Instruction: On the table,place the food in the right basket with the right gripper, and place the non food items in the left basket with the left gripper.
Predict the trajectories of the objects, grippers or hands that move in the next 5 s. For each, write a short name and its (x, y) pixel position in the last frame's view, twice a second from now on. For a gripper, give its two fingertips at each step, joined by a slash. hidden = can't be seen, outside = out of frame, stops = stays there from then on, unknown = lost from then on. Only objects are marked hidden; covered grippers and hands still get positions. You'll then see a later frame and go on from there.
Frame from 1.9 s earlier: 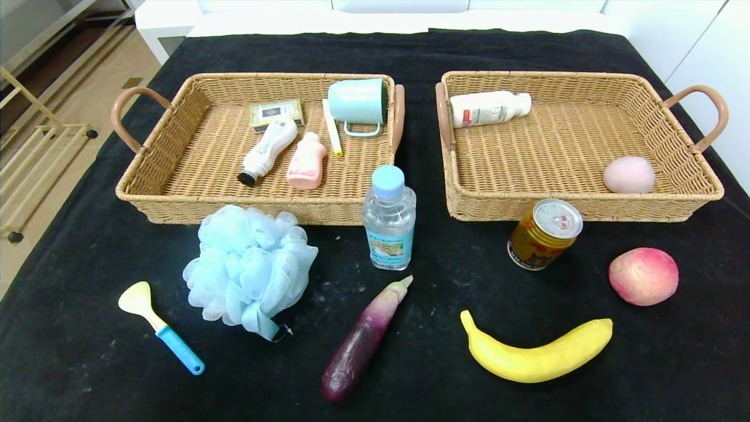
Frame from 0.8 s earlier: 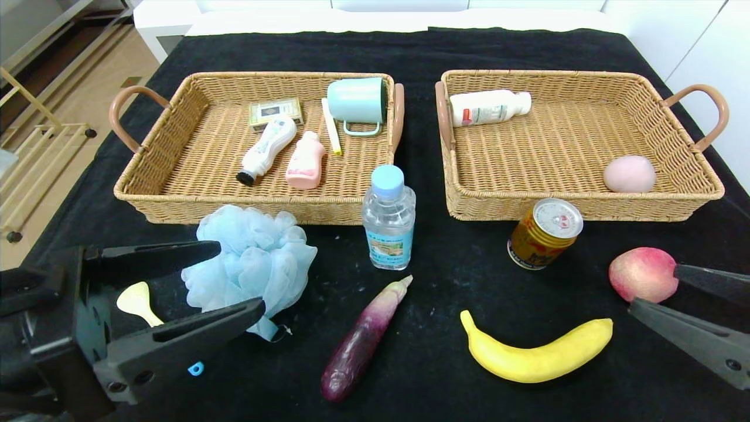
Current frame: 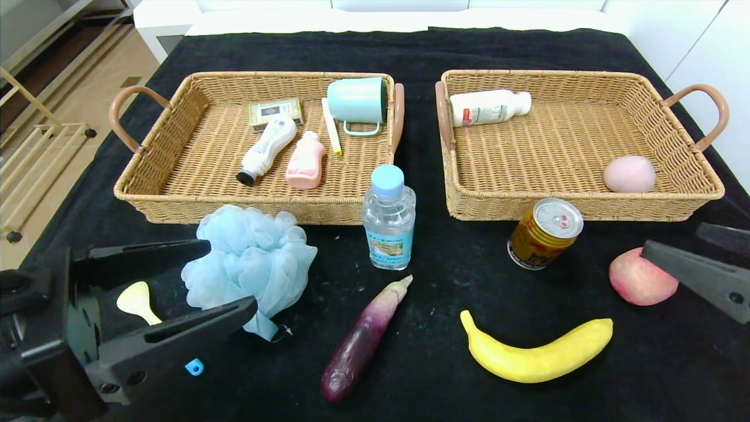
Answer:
robot's left gripper: (205, 247)/(245, 306) (180, 235)/(220, 290) (180, 237)/(220, 296) (181, 240)/(222, 300) (182, 241)/(224, 304) (181, 241)/(223, 304) (179, 239)/(221, 305) (180, 242)/(222, 309) stops
robot's right gripper: (650, 246)/(705, 230) (681, 249)/outside (659, 248)/(737, 259) (633, 263)/(707, 274) (616, 263)/(687, 274) (607, 265)/(675, 277) (602, 269)/(669, 282) (606, 275)/(657, 285) (608, 278)/(654, 287) (608, 279)/(653, 288) (614, 271)/(660, 280)

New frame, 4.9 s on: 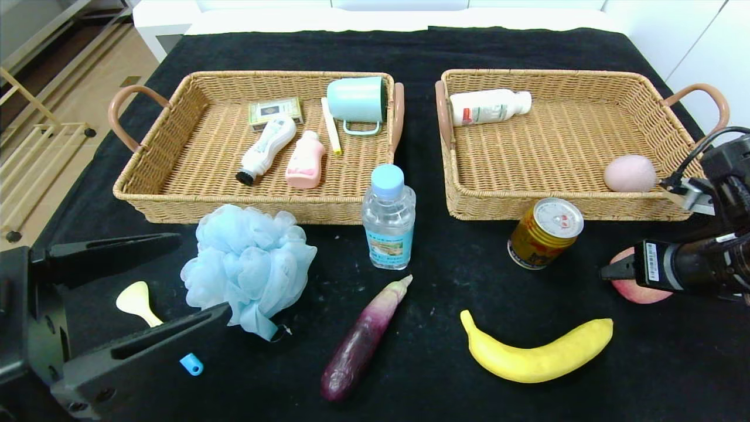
red peach: (643, 274) (677, 257) (677, 199) (627, 147) (592, 126) (580, 130) (574, 133) stops
robot's right gripper: (611, 274)/(657, 283) (639, 258)/(689, 267) (636, 202)/(686, 209) (588, 140)/(630, 149) (567, 116)/(603, 126) (560, 133)/(595, 141) (556, 134)/(598, 143) (554, 140)/(605, 149) (560, 145)/(621, 152) (584, 190)/(655, 190) (556, 216)/(631, 212)

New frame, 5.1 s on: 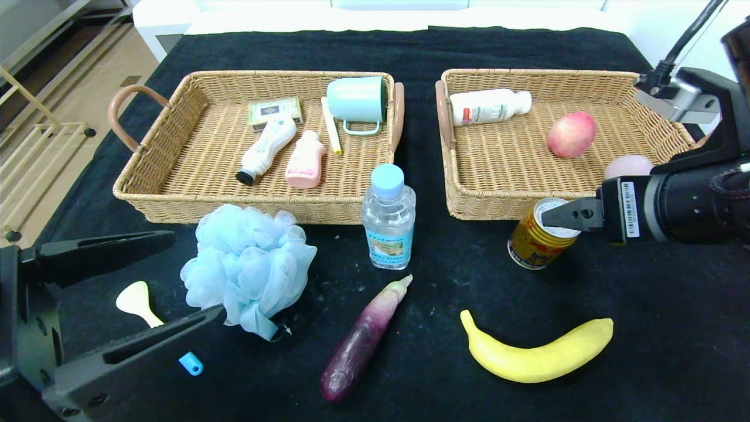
gold drink can: (545, 233) (545, 233) (545, 233) (545, 233) (545, 233) (545, 233) (544, 233) (544, 234) (559, 217) (586, 185) (580, 143)
robot's right gripper: (549, 217)/(624, 215) (526, 226)/(598, 223) (515, 229)/(584, 228) (514, 230)/(583, 230) (509, 233)/(576, 233) (519, 235)/(565, 236) (516, 237)/(562, 237) (516, 239)/(562, 238) (531, 234)/(582, 233) (561, 201)/(616, 201) (555, 134)/(608, 137)

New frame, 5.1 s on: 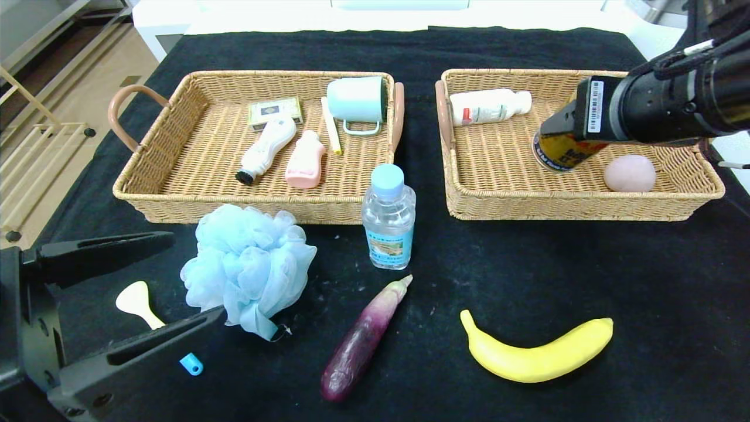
gold drink can: (574, 130) (547, 125) (535, 127) (525, 129) (514, 132) (508, 139) stops
robot's right gripper: (548, 128)/(601, 132) (524, 126)/(570, 130) (505, 117)/(548, 121) (499, 129)/(539, 132) (496, 131)/(539, 134) (491, 131)/(544, 135) (490, 141)/(551, 142) (516, 176)/(585, 172) (522, 218)/(588, 201) (493, 267)/(551, 230) (422, 281)/(481, 233)

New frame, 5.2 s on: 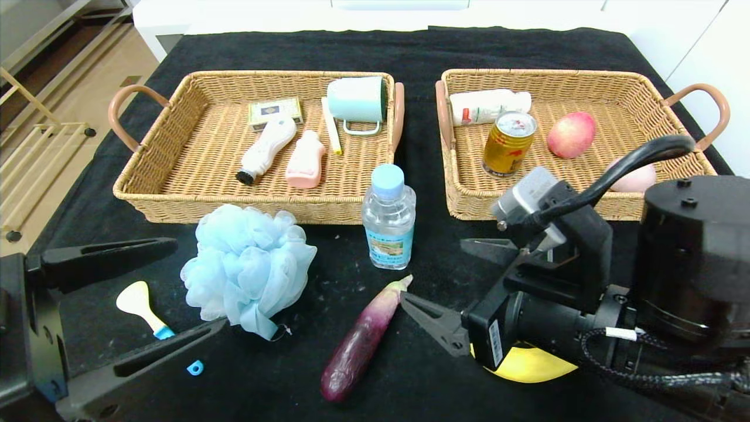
water bottle with blue cap: (389, 220) (389, 220) (389, 220) (389, 220) (389, 220) (392, 219) (395, 217) (397, 218) (419, 216) (474, 181) (538, 134)
robot's left gripper: (174, 247)/(219, 325) (173, 247)/(217, 325) (174, 248)/(218, 326) (175, 248)/(219, 325) (176, 250)/(220, 327) (179, 252)/(223, 328) (180, 252)/(224, 329) (181, 254)/(225, 331) (187, 257)/(231, 333) (193, 259)/(237, 333) (193, 259)/(238, 333)
robot's right gripper: (407, 296)/(466, 245) (367, 279)/(430, 232) (358, 244)/(424, 208) (351, 230)/(419, 199) (350, 221)/(417, 194) (356, 214)/(414, 191) (367, 212)/(409, 195) (367, 215)/(409, 198) (382, 210)/(426, 192) (434, 174)/(481, 160) (510, 116)/(557, 109)

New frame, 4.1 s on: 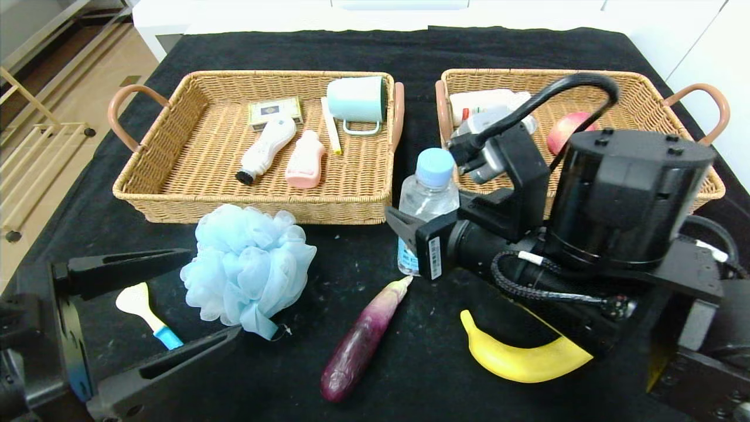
water bottle with blue cap: (427, 216) (491, 169) (555, 122) (600, 94) (592, 105) (581, 114) (571, 137) stops
robot's right gripper: (393, 209)/(438, 191) (452, 158)/(499, 146) (528, 107)/(575, 101) (574, 81)/(621, 77) (566, 95)/(610, 92) (555, 103)/(599, 100) (548, 102)/(606, 97) (565, 112)/(633, 103) (617, 207)/(690, 193) (613, 291)/(688, 304) (586, 318)/(669, 348)

